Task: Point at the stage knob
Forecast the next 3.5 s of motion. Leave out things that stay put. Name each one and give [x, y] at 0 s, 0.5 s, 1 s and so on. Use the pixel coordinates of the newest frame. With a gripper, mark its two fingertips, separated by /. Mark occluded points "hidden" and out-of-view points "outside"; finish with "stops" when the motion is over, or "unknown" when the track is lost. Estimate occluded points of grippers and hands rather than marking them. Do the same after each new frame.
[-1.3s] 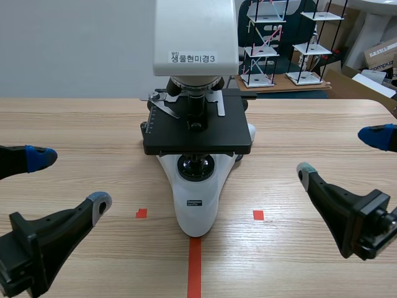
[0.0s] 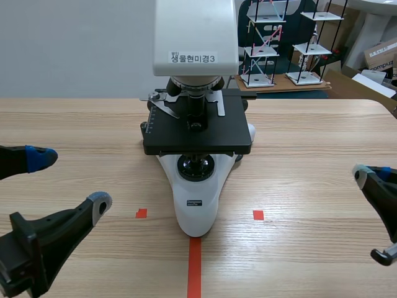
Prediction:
robot's right gripper: [365, 171]/[365, 171] [318, 159]/[318, 159] [268, 140]/[269, 140] stops

